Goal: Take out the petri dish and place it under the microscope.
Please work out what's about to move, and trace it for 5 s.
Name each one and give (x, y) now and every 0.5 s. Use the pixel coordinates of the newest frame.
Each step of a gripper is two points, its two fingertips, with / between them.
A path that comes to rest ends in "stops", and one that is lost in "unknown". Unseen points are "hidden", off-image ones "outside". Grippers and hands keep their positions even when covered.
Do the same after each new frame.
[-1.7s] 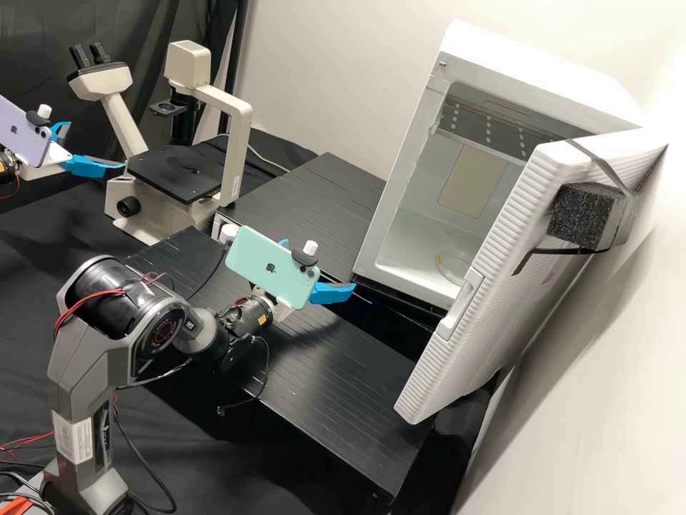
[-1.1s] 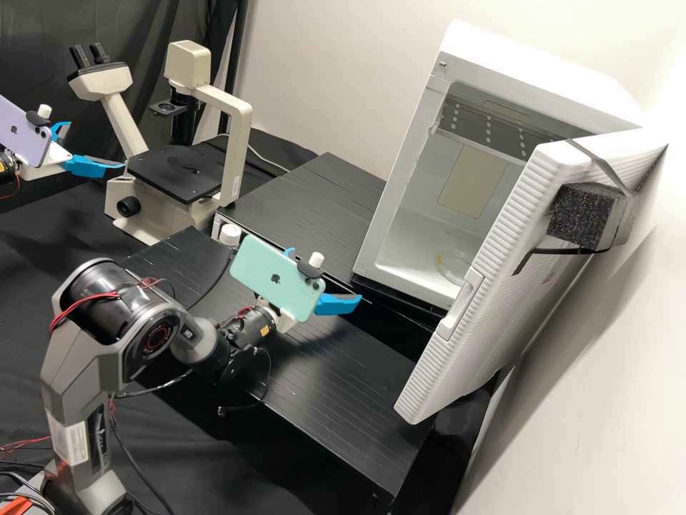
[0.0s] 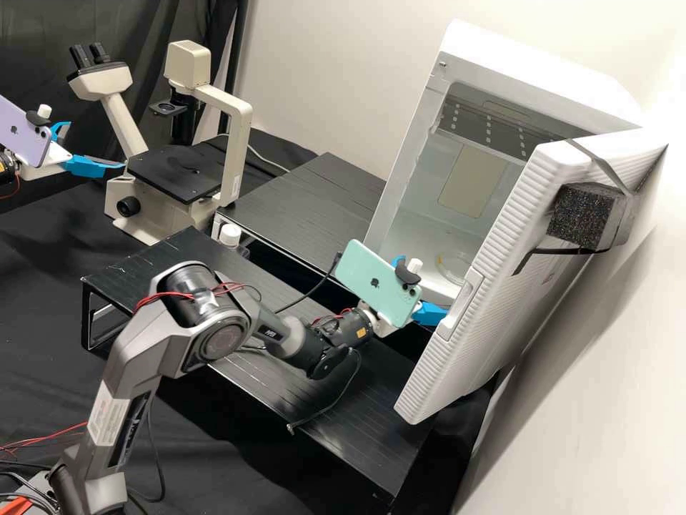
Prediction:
robot's right gripper: (469, 314)/(404, 260) (487, 306)/(422, 256) (492, 305)/(430, 251) (492, 291)/(428, 240) (491, 294)/(429, 242) (486, 286)/(420, 241) (489, 290)/(422, 250) (485, 293)/(420, 251) (487, 295)/(422, 253) (489, 295)/(425, 252) (483, 286)/(442, 259)

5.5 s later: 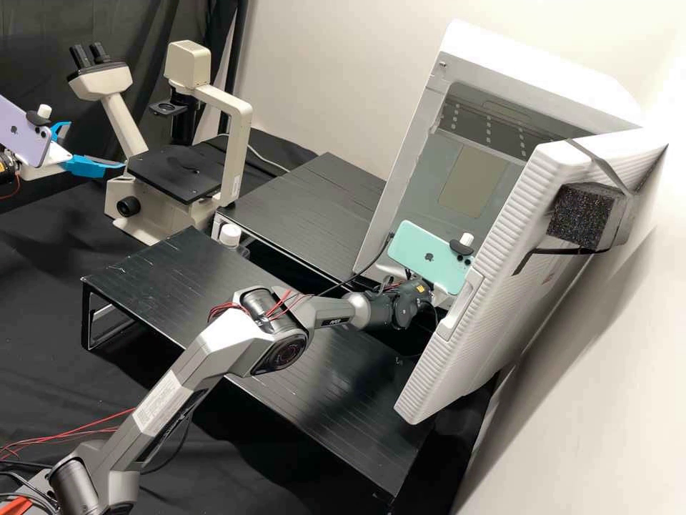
clear petri dish: hidden hidden hidden hidden (431, 267) (344, 233) (254, 200) (207, 184) (189, 176) (186, 172) (183, 168)
robot's right gripper: (484, 287)/(443, 260) (484, 287)/(443, 259) (483, 287)/(443, 259) (485, 290)/(443, 259) (467, 282)/(423, 247) (395, 254)/(344, 222) (281, 197)/(222, 182) (233, 188)/(177, 174) (221, 183)/(169, 168) (215, 170)/(165, 158) (211, 180)/(164, 171)

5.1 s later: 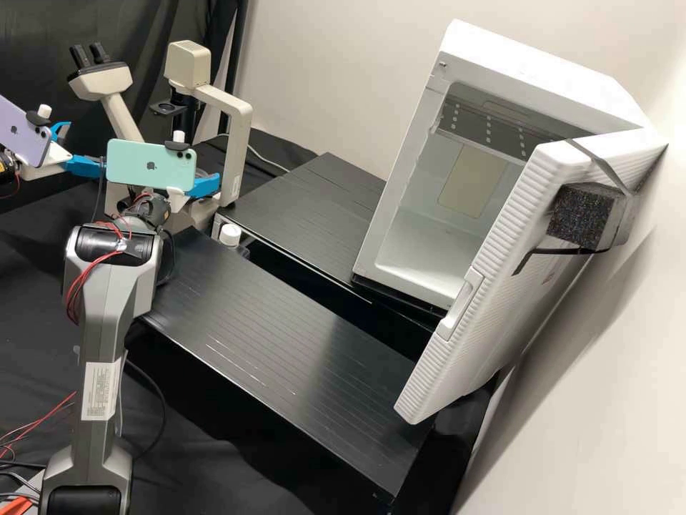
clear petri dish: (182, 167) (177, 160) (173, 154) (174, 159) (183, 164) (185, 166) stops
robot's right gripper: (212, 175)/(165, 165) (209, 170)/(163, 160) (203, 162)/(157, 156) (198, 164)/(152, 154) (208, 171)/(164, 164) (214, 172)/(170, 164) (224, 177)/(156, 164) (224, 180)/(156, 166) (220, 180)/(149, 166) (229, 185)/(150, 164) (223, 208)/(138, 192)

